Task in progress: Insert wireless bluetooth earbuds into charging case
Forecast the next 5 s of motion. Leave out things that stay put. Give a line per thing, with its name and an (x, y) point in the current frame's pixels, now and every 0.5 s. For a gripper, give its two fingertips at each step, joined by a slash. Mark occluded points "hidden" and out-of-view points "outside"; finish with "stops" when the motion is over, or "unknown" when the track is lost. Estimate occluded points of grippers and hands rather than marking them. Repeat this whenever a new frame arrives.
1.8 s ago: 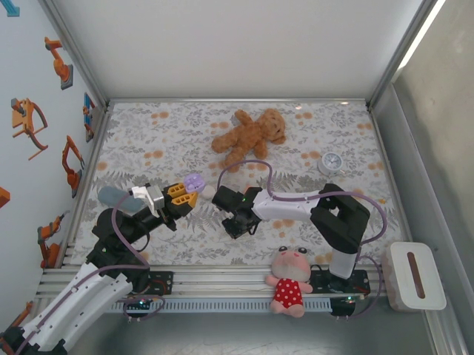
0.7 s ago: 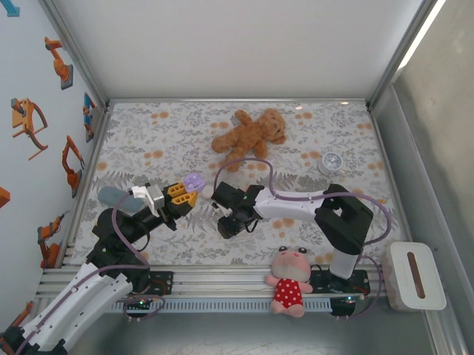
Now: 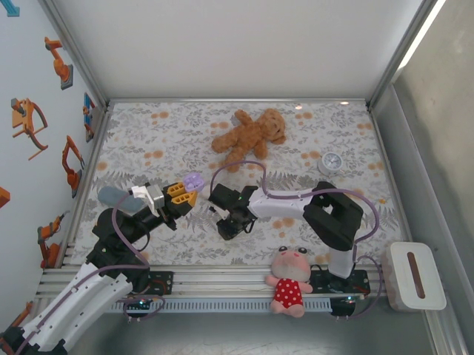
purple charging case: (194, 183) (194, 182) (194, 182) (194, 182) (197, 180) (202, 174) (208, 166) (211, 162) stops
robot's left gripper: (192, 187)/(195, 191) (193, 187)/(195, 191) (193, 187)/(196, 191) (193, 187)/(196, 191) (195, 185)/(197, 190) (201, 178)/(204, 182) (209, 171)/(211, 175) (213, 166)/(215, 171) stops
robot's right gripper: (223, 236)/(228, 232) (224, 236)/(228, 232) (225, 236)/(229, 233) (225, 235)/(229, 233) (228, 214)/(232, 212) (235, 165)/(238, 163) (221, 149)/(223, 147) (212, 155)/(214, 154) stops

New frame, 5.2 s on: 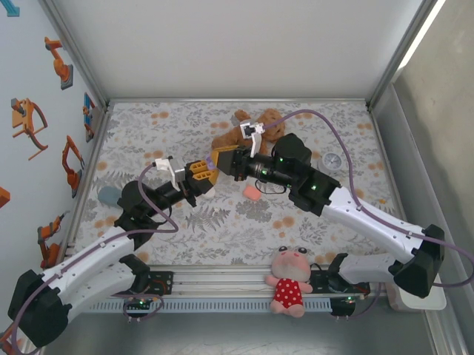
robot's right gripper: (210, 154)/(213, 153) (210, 153)/(212, 152) (213, 154)/(216, 153) (217, 155)/(222, 152) (234, 145)/(242, 141) (226, 157)/(238, 151) (215, 164)/(225, 158) (212, 165)/(220, 159) (209, 166)/(217, 161) (211, 164)/(216, 160) (214, 162)/(218, 160)

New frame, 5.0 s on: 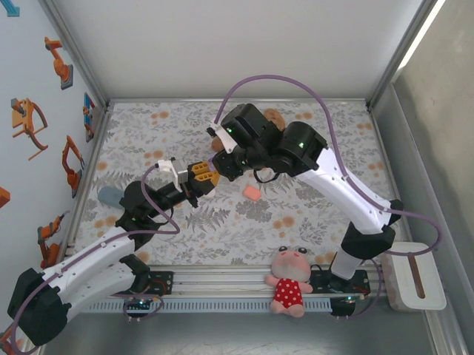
robot's right gripper: (214, 163)/(218, 160) (212, 160)/(218, 156) (211, 160)/(220, 155) (209, 160)/(219, 155) (209, 161)/(218, 157) (208, 162)/(217, 158) (207, 160)/(213, 158) (210, 159)/(215, 158) (216, 152)/(220, 151) (214, 148)/(217, 148) (212, 150)/(215, 150)

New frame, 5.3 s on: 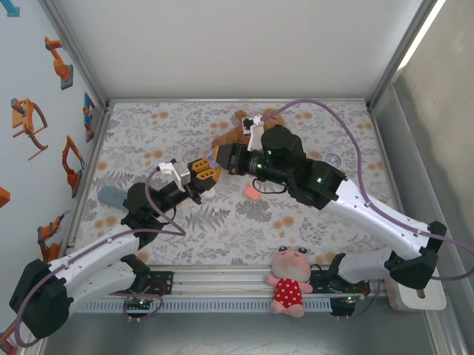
purple charging case: (215, 158) (215, 157) (215, 157) (215, 156) (216, 155) (219, 159) (223, 162) (227, 162) (229, 160) (228, 164) (228, 169)
robot's left gripper: (218, 163)/(220, 168) (217, 162)/(220, 166) (217, 162)/(220, 166) (217, 162)/(220, 166) (218, 161)/(221, 166) (216, 164)/(219, 169) (222, 170)/(224, 175) (228, 169)/(230, 174) (230, 168)/(231, 173) (230, 169)/(232, 173) (228, 172)/(229, 176)
robot's right gripper: (213, 151)/(216, 151) (214, 152)/(217, 152) (215, 153)/(218, 153) (216, 153)/(221, 154) (218, 152)/(226, 153) (229, 147)/(252, 137) (230, 164)/(243, 152) (224, 171)/(236, 164) (221, 170)/(230, 162) (226, 168)/(232, 154) (239, 182)/(246, 158)

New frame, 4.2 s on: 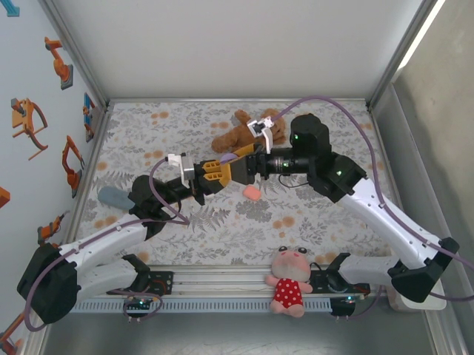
purple charging case: (229, 160) (228, 166) (227, 172) (227, 172) (227, 173) (231, 175) (240, 196) (244, 213) (247, 213) (250, 214) (251, 215)
robot's left gripper: (230, 169)/(231, 173) (230, 169)/(231, 173) (227, 174)/(228, 179) (227, 177)/(227, 182) (227, 178)/(227, 184) (210, 171)/(217, 189) (180, 169)/(201, 194) (178, 171)/(199, 194) stops
robot's right gripper: (221, 168)/(230, 158) (229, 171)/(236, 155) (241, 190)/(245, 165) (230, 187)/(231, 173) (230, 181)/(230, 175) (234, 179)/(235, 175) (241, 200)/(243, 197) (244, 216)/(247, 214) (247, 215)/(250, 214) (250, 215)/(252, 214) (251, 216)/(253, 215)

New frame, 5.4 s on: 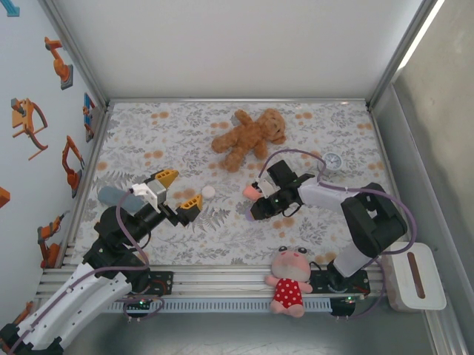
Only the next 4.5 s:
white round charging case: (209, 192) (209, 192) (209, 192) (209, 192) (209, 192) (209, 192) (209, 192) (209, 192) (209, 190) (211, 178)
robot's left gripper: (179, 172)/(200, 194) (173, 169)/(196, 186) (157, 171)/(184, 177) (141, 177)/(168, 176) (134, 186)/(160, 183) (131, 190)/(158, 187) (131, 191)/(157, 187) (130, 191)/(157, 187) (130, 192)/(156, 187) (134, 190)/(160, 187)
robot's right gripper: (251, 216)/(255, 214) (254, 210)/(261, 208) (247, 194)/(260, 185) (228, 192)/(237, 169) (220, 196)/(217, 172) (214, 198)/(211, 177) (209, 200)/(206, 181) (210, 198)/(207, 184) (209, 197)/(208, 186) (213, 180)/(213, 167)

